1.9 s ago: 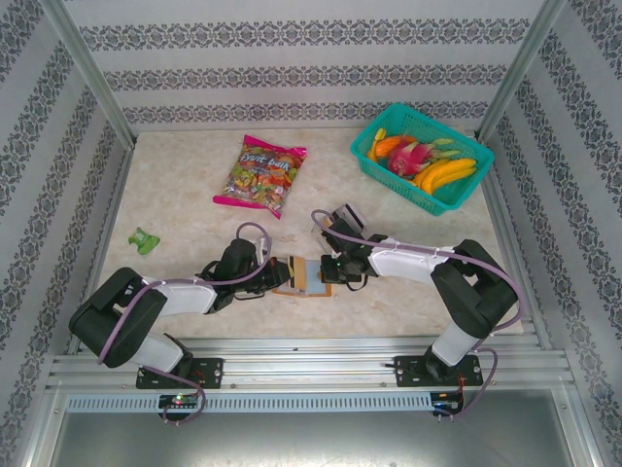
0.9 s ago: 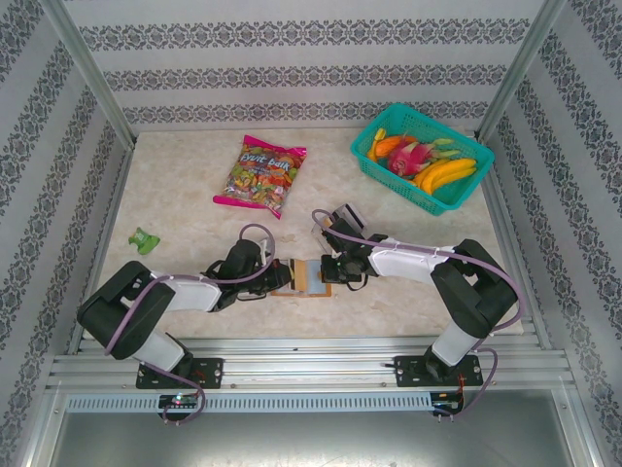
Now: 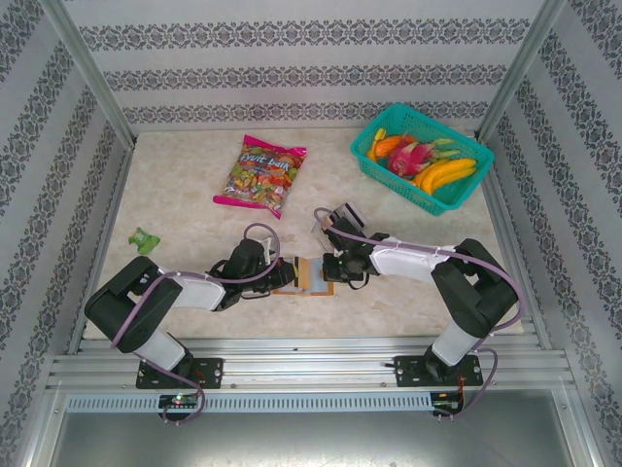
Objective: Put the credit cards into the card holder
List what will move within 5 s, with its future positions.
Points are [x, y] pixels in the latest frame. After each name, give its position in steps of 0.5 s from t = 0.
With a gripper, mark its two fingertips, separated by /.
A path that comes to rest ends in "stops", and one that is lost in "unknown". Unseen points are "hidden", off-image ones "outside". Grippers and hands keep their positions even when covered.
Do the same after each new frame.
gold card with black stripe: [301, 272] [304, 273] [306, 274] [308, 274] [310, 275] [312, 275] [314, 275] [318, 275] stops
robot's left gripper: [297, 273]/[297, 273] [301, 277]/[301, 277] [300, 274]/[301, 273] [303, 276]/[305, 275] [296, 277]/[300, 275] [297, 275]/[301, 273] [299, 276]/[304, 274] [308, 275]/[311, 274] [311, 276]/[317, 274] [296, 278]/[304, 276] [300, 273]/[311, 270]

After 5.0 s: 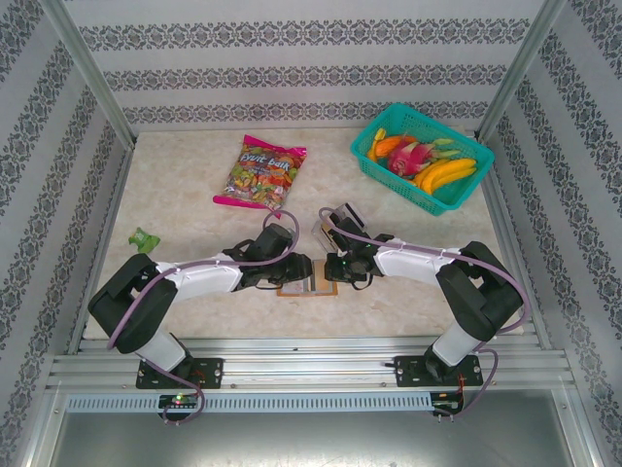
robot's left gripper: [300, 273]/[310, 270] [306, 275]/[316, 273] [310, 276]/[316, 275] [296, 268]/[308, 266] [311, 230]/[324, 224] [315, 238]/[328, 231] stops
robot's right gripper: [330, 274]/[336, 275] [330, 274]/[336, 275] [330, 274]/[336, 275] [341, 256]/[352, 258] [356, 217]/[368, 216] [357, 210]/[371, 208] [348, 215]/[360, 215] [343, 214]/[354, 215] [338, 216]/[350, 217] stops

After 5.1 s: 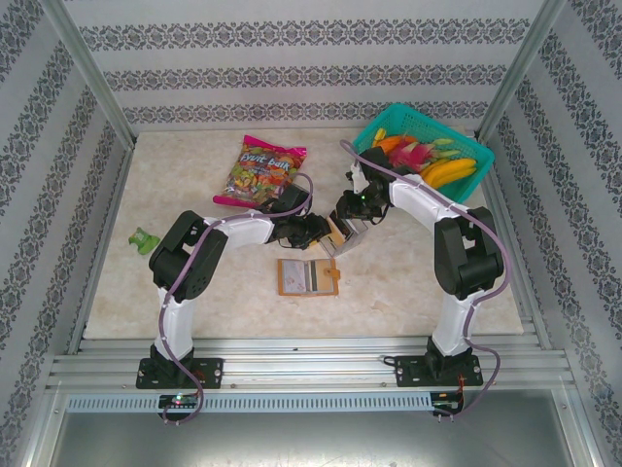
white patterned card: [350, 220] [350, 219] [352, 211] [355, 204] [354, 203] [338, 233] [327, 260] [323, 273] [328, 272] [334, 277] [334, 277]
robot's left gripper: [318, 240]/[328, 234] [318, 240]/[328, 234] [318, 241]/[328, 234] [318, 241]/[328, 234] [318, 241]/[328, 234] [310, 234]/[322, 227] [265, 268]/[281, 260] [266, 279]/[282, 272] [273, 279]/[288, 272] [276, 279]/[288, 274] [280, 278]/[286, 275]
robot's right gripper: [340, 216]/[348, 217] [341, 214]/[348, 215] [347, 211]/[349, 212] [360, 202]/[360, 202] [356, 194]/[356, 194] [348, 216]/[349, 216] [325, 260]/[325, 260] [327, 267]/[327, 267] [338, 263]/[338, 263] [341, 269]/[341, 269] [338, 269]/[339, 269]

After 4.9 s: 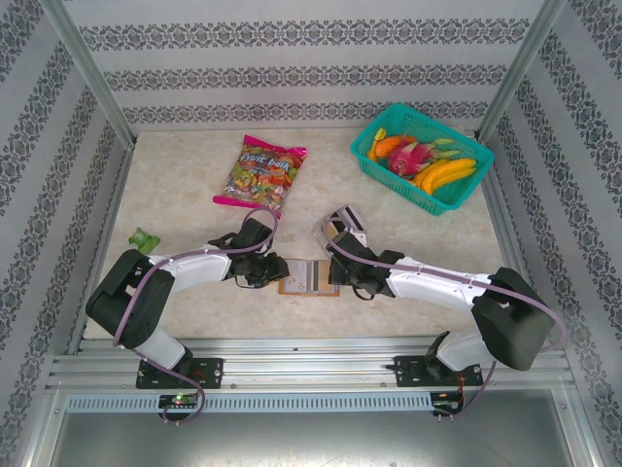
white patterned card: [334, 277] [333, 275] [327, 272] [313, 273] [317, 273] [315, 275] [310, 277] [305, 278] stops
robot's right gripper: [339, 269]/[340, 269] [338, 268]/[338, 268] [331, 264]/[331, 264] [311, 265]/[311, 265] [325, 271]/[326, 271] [319, 271]/[319, 271] [318, 271]/[318, 271] [308, 271]/[310, 272] [312, 278]/[315, 279] [307, 276]/[310, 277] [329, 238]/[341, 239]

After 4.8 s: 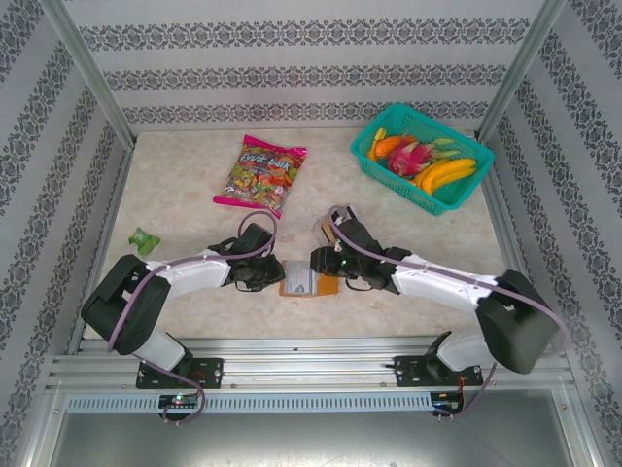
black card: hidden hidden [341, 224] [341, 224] hidden hidden hidden hidden [341, 223] [344, 213] [320, 250]
robot's left gripper: [277, 279]/[282, 277] [285, 244]/[299, 239] [311, 235]/[324, 229] [312, 237]/[325, 231] [313, 237]/[324, 231] [314, 237]/[324, 231] [314, 237]/[324, 231] [314, 237]/[324, 231] [314, 237]/[324, 231] [314, 231]/[325, 224] [261, 263]/[271, 256]
robot's right gripper: [313, 261]/[324, 262] [352, 224]/[365, 225] [342, 220]/[354, 220] [340, 222]/[350, 219] [340, 226]/[351, 222] [344, 223]/[350, 219] [344, 221]/[349, 218] [345, 220]/[349, 218] [345, 217]/[345, 217] [355, 208]/[355, 208] [314, 252]/[314, 252]

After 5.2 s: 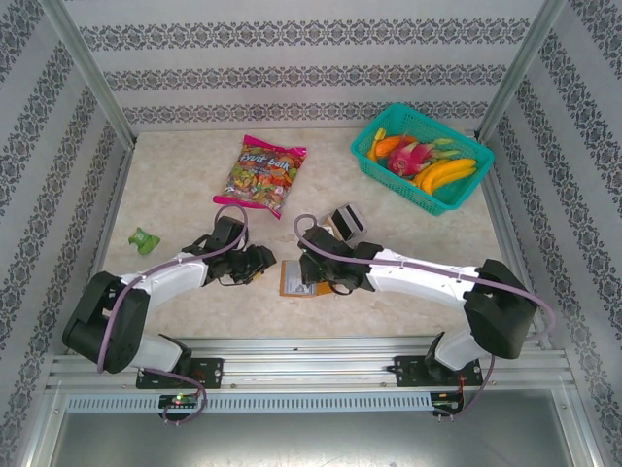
black card: [307, 270] [314, 272] [322, 275] [322, 275] [322, 275] [326, 271] [323, 262] [308, 261] stops
robot's left gripper: [263, 271]/[274, 263] [277, 273]/[289, 265] [284, 272]/[295, 264] [282, 265]/[294, 257] [288, 268]/[293, 264] [294, 266]/[296, 266] stops
robot's right gripper: [310, 266]/[310, 266] [328, 273]/[328, 273] [330, 273]/[330, 273] [330, 273]/[330, 273] [330, 272]/[331, 272] [331, 271]/[331, 271] [331, 255]/[331, 255] [312, 260]/[312, 260] [309, 259]/[309, 259] [318, 260]/[318, 260] [308, 256]/[308, 256]

